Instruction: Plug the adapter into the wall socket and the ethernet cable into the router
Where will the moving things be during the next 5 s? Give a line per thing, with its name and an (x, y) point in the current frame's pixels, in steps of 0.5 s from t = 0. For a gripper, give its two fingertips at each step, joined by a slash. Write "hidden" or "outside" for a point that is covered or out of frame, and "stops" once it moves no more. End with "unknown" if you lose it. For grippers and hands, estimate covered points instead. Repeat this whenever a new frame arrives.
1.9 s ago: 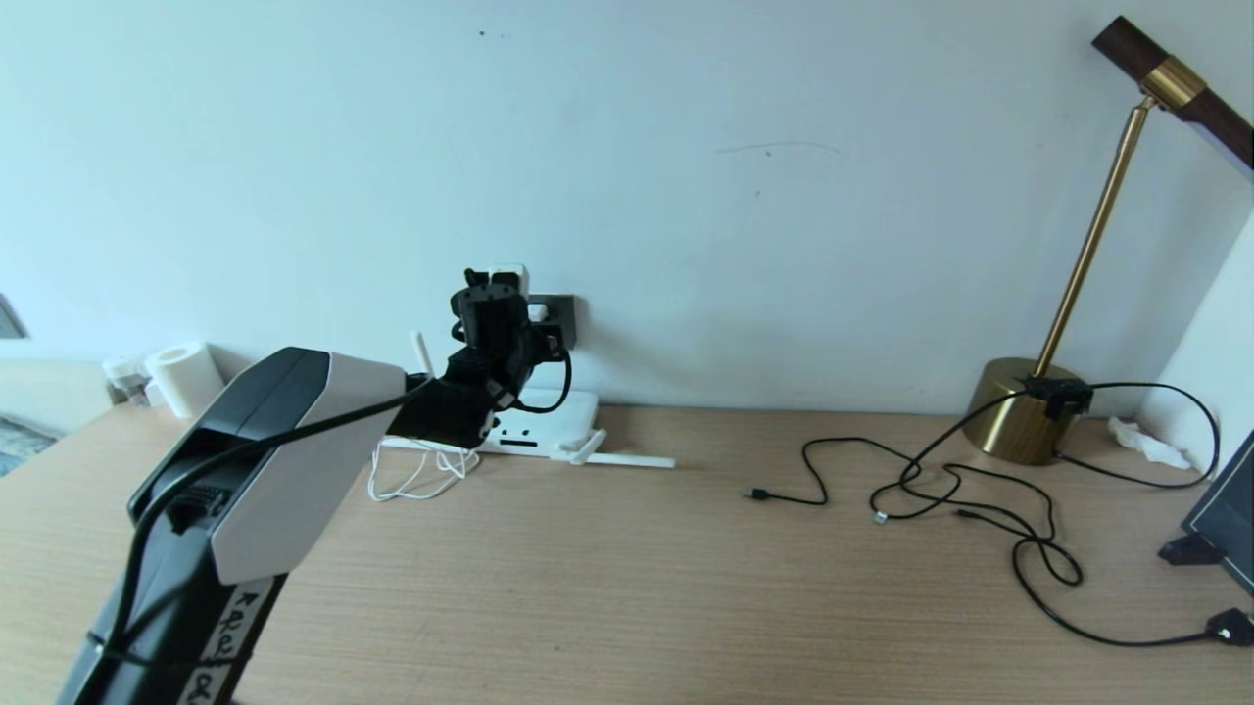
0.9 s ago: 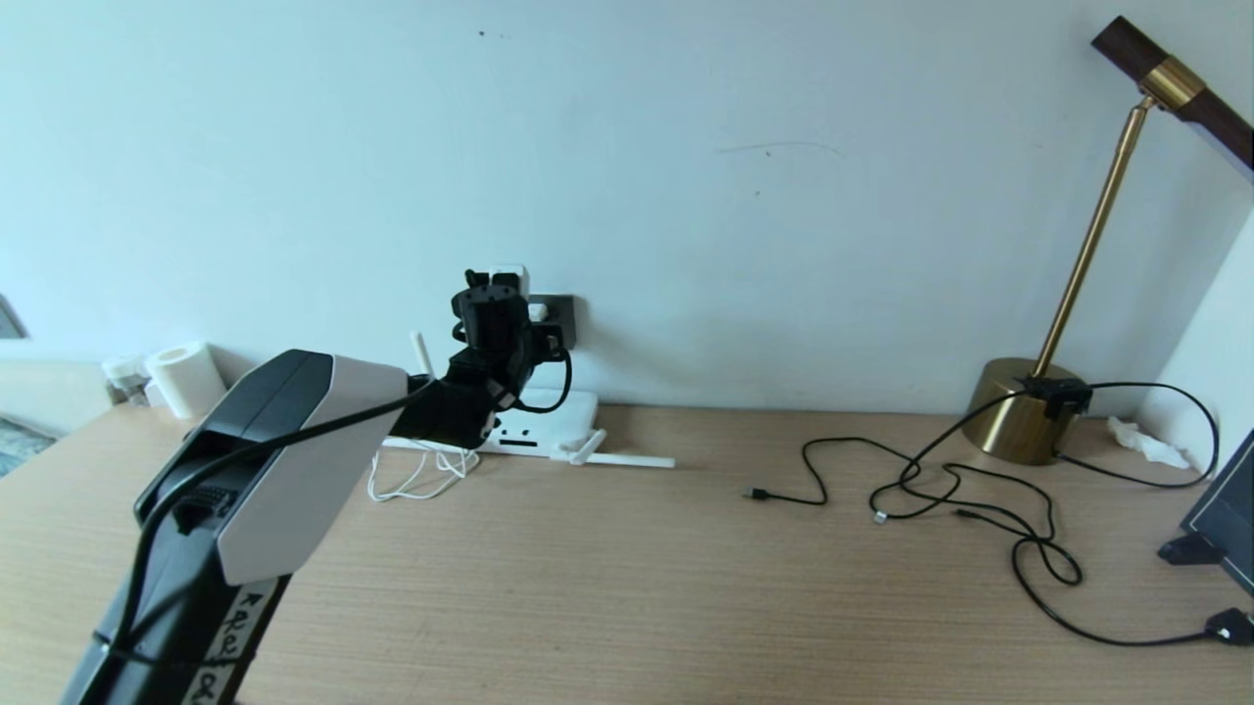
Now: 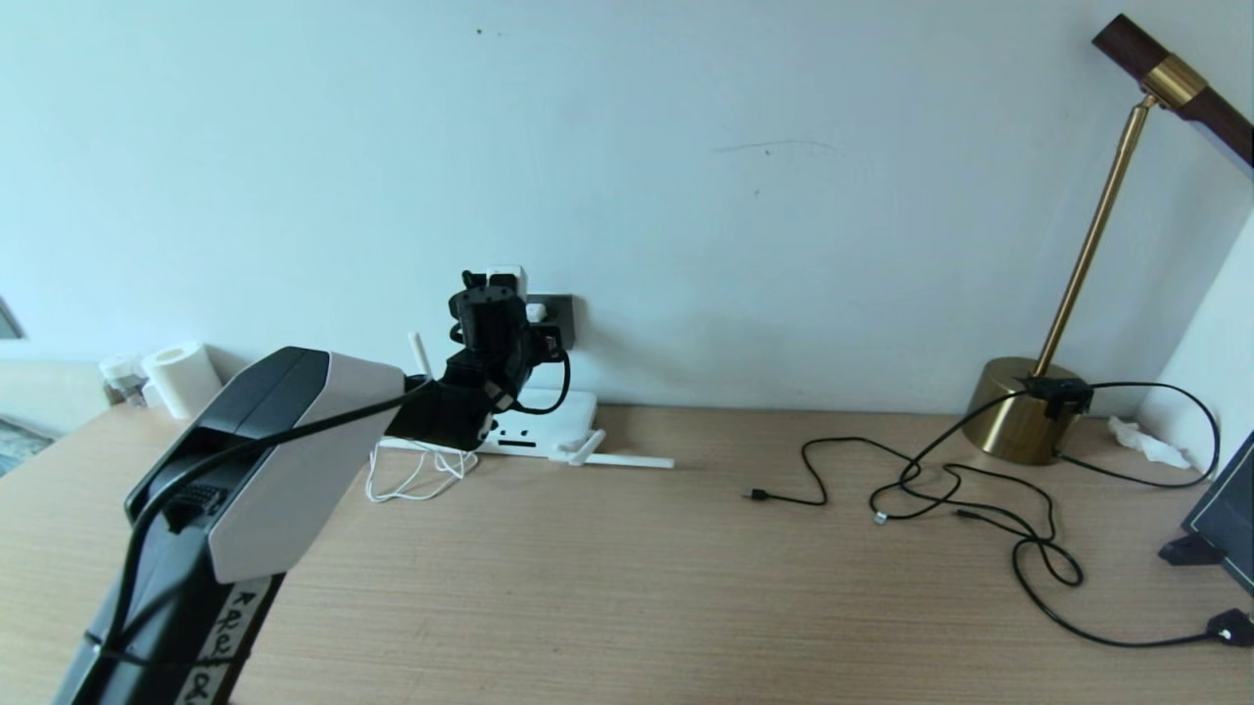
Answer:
robot's left gripper: (514, 323)/(533, 323) (514, 322)/(533, 322) (516, 319)/(536, 319) (520, 318)/(539, 318) (510, 317)/(557, 317) (503, 317)/(563, 317) (497, 331)/(564, 333) (497, 322)/(554, 327) (427, 384)/(431, 385) outside outside

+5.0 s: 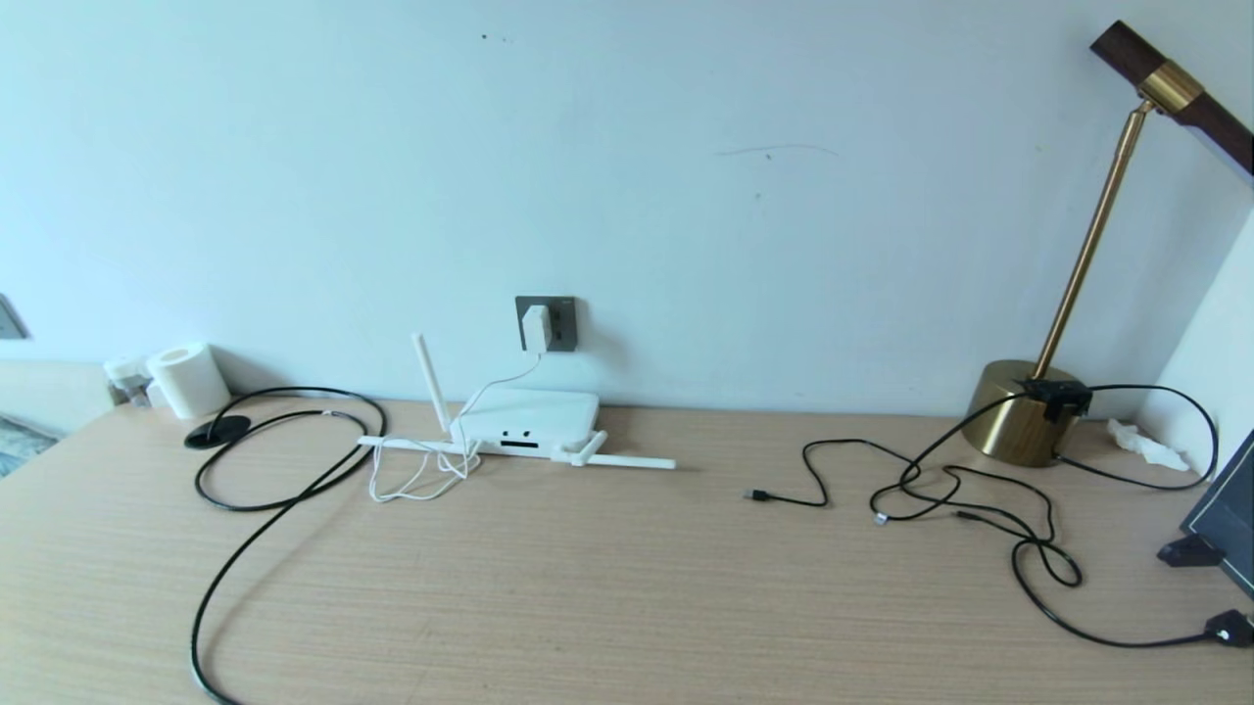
robot's left gripper: outside outside (301, 659)/outside (301, 639)/outside (319, 620)/outside (326, 645)/outside (346, 643)/outside (357, 655)/outside (352, 676)/outside outside outside

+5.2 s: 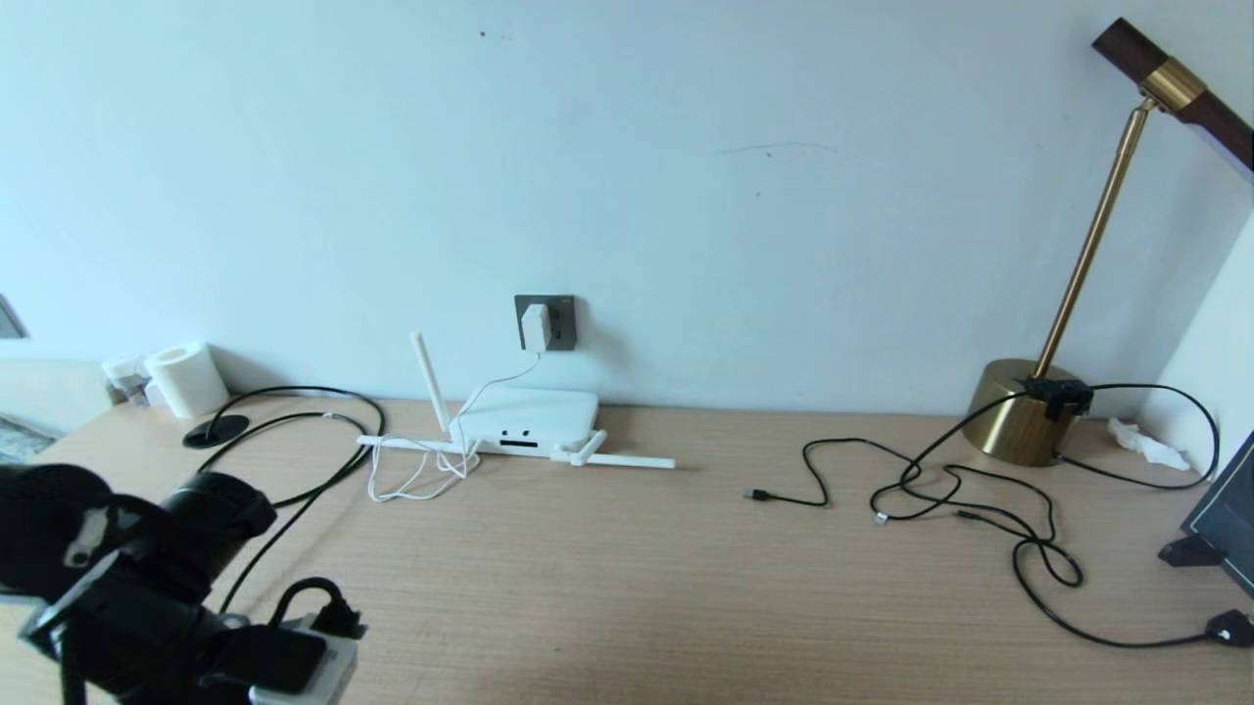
black ethernet cable: (286, 484) (295, 464) (306, 426) (324, 411) (341, 405) (357, 405) (366, 402) (370, 402) (373, 406) stops
robot's left gripper: outside (364, 578)/(363, 582) (409, 402)/(409, 406) (487, 374)/(487, 377) (568, 399)/(568, 403) (588, 386)/(588, 390) (597, 362)/(597, 366) (607, 357)/(607, 362) (622, 370)/(622, 374) (634, 376)/(634, 381) (637, 386)/(637, 390)
robot's right gripper: outside outside outside (1234, 585)/(1234, 583) (972, 462)/(960, 471) (798, 393)/(820, 422) (681, 376)/(732, 394) (666, 351)/(717, 379) (656, 349)/(707, 377) stops

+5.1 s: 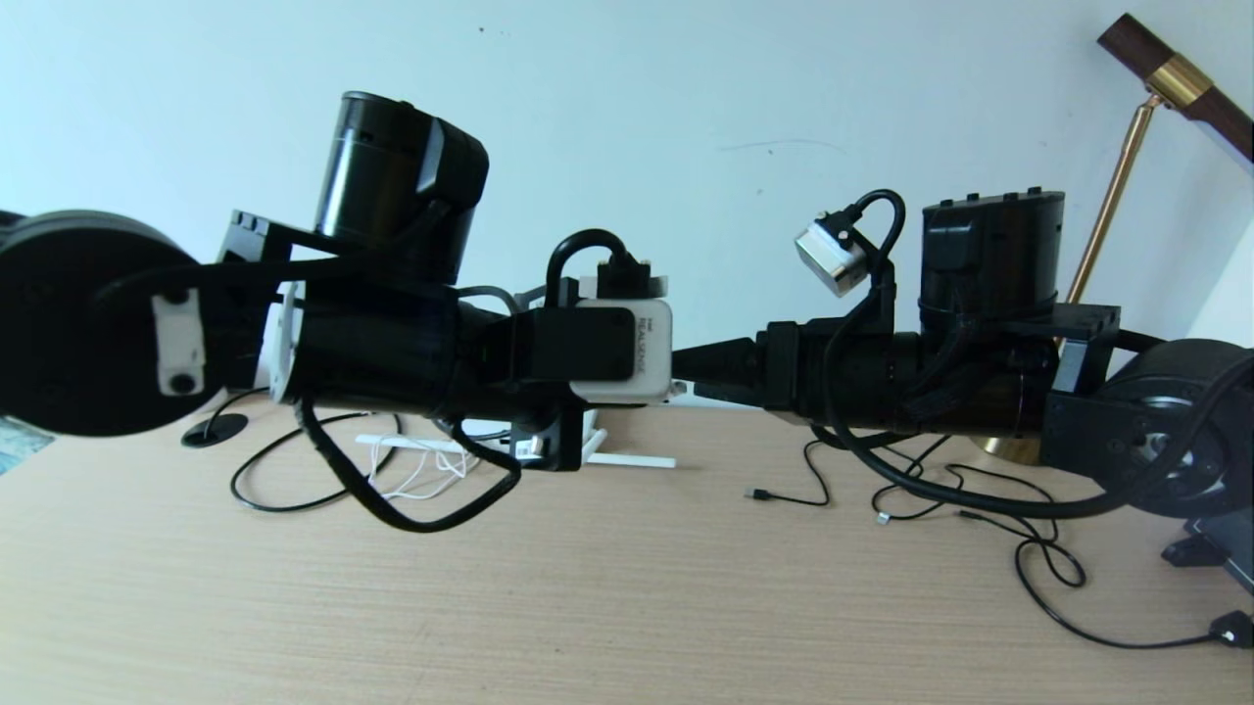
black ethernet cable: (376, 413) (379, 413) (381, 413) (392, 415) (423, 419) (489, 415) (500, 411) (506, 406) (510, 408) (512, 417) (513, 426)
robot's left gripper: (636, 387)/(636, 391) (643, 390)/(643, 395) (646, 391)/(646, 396) (647, 358)/(646, 429) (619, 345)/(620, 465) (618, 289)/(633, 429) (667, 300)/(681, 459) (697, 289)/(714, 467) (673, 276)/(696, 470) (676, 272)/(700, 467) (679, 292)/(699, 478)
robot's right gripper: (652, 354)/(703, 379) (672, 368)/(675, 370) (670, 369)/(675, 371) (670, 371)/(675, 373) (697, 334)/(701, 340) (765, 329)/(766, 339) (769, 341)/(769, 353) (764, 305)/(762, 319) (756, 328)/(755, 343) (747, 353)/(746, 368) (752, 355)/(751, 370)

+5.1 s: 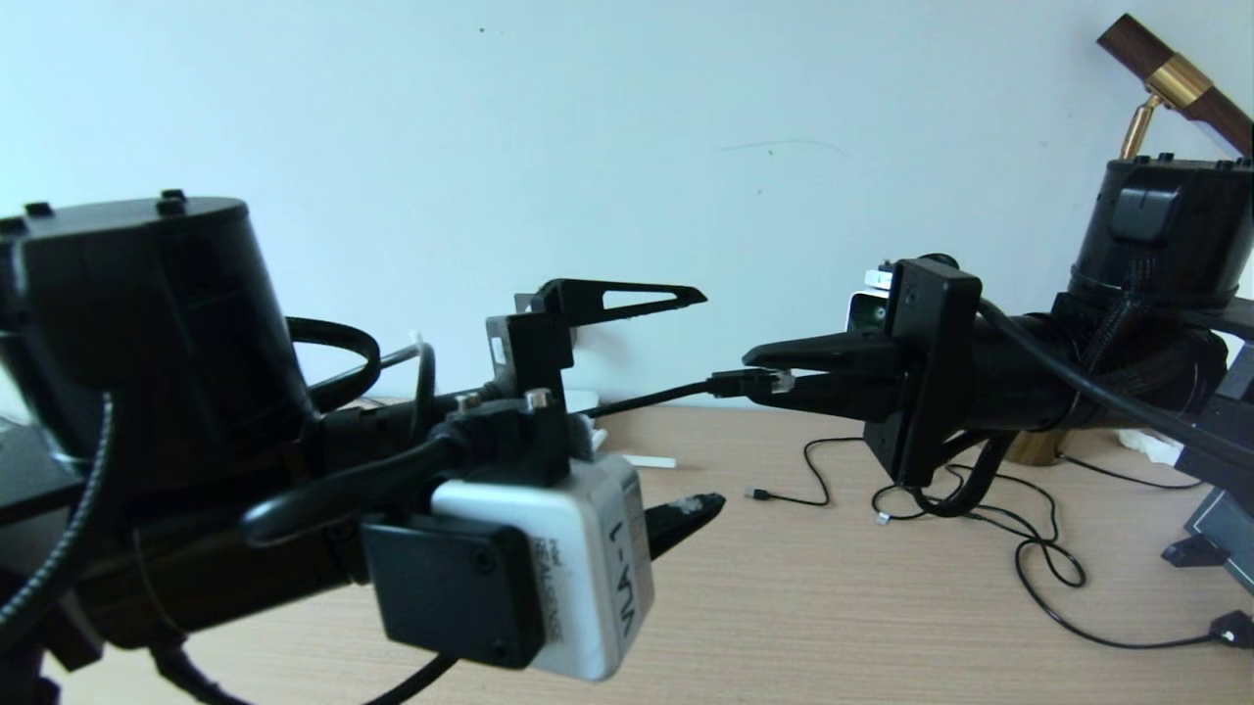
black ethernet cable: (513, 427) (517, 430) (510, 434) (506, 436) (507, 435) (507, 434) (505, 434) (486, 442) (438, 460) (391, 477) (367, 480)
robot's left gripper: (680, 296)/(700, 481) (687, 286)/(707, 466) (690, 279)/(711, 459) (691, 286)/(713, 453) (687, 371)/(691, 403) (689, 381)/(691, 393) (690, 380)/(692, 392) (658, 405)/(661, 418) (547, 497)/(552, 509) (469, 529)/(475, 537) (452, 528)/(457, 539)
robot's right gripper: (753, 355)/(752, 370) (759, 360)/(758, 375) (738, 373)/(737, 389) (734, 378)/(733, 393) (740, 376)/(739, 391) (743, 374)/(742, 390) (743, 345)/(740, 414) (776, 301)/(762, 425) (894, 412)/(920, 463) (1084, 548)/(1135, 540) (996, 464)/(1002, 509)

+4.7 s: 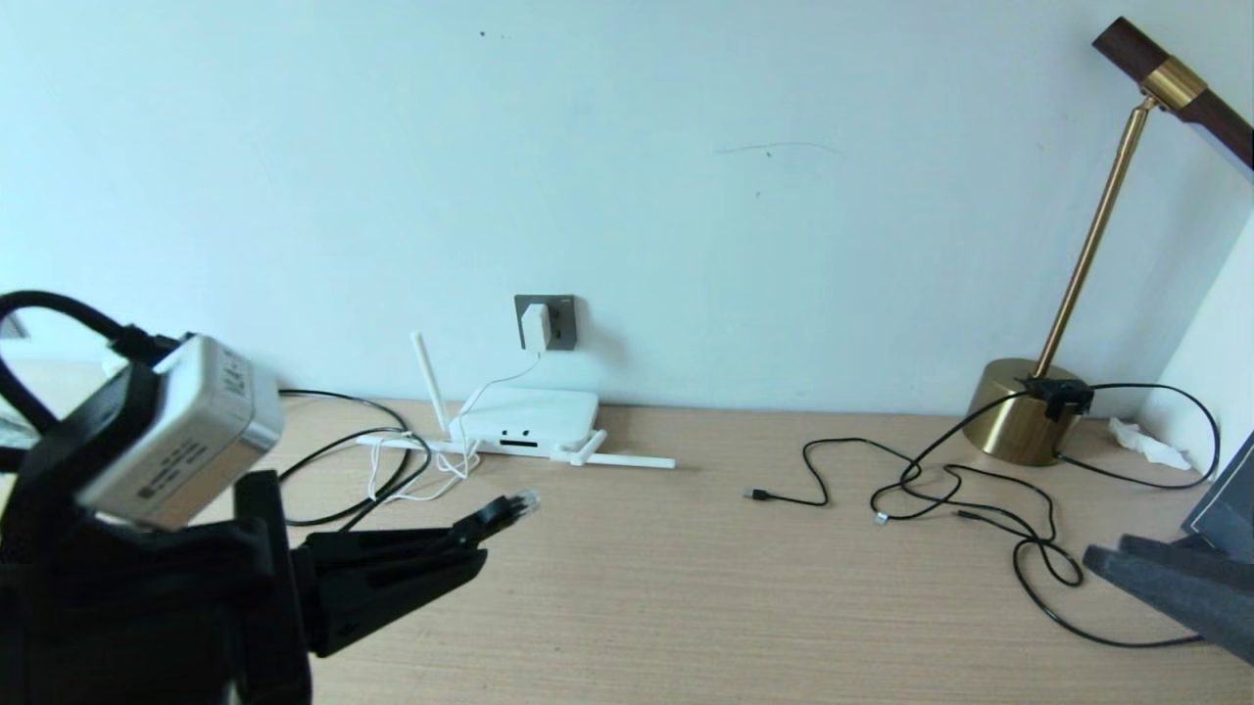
black ethernet cable: (368, 486) (366, 475) (374, 466) (399, 462) (424, 457) (445, 452) (451, 452) (454, 454) (453, 450) stops
robot's left gripper: (466, 522)/(472, 531) (459, 490)/(463, 501) (475, 477)/(479, 488) (555, 406)/(557, 418) (590, 424)/(591, 436) (620, 412)/(621, 423) (625, 411)/(626, 423) (629, 405)/(630, 417) (626, 406)/(627, 417) (618, 388)/(620, 399) (622, 392)/(624, 403)
robot's right gripper: (1084, 539)/(1121, 532) (886, 405)/(883, 513) (719, 435)/(728, 485) (706, 435)/(717, 490) (694, 355)/(711, 475) (668, 321)/(690, 465) (659, 353)/(671, 436) (673, 413)/(674, 416) (670, 387)/(679, 446) (670, 360)/(689, 486) (673, 428)/(674, 434)

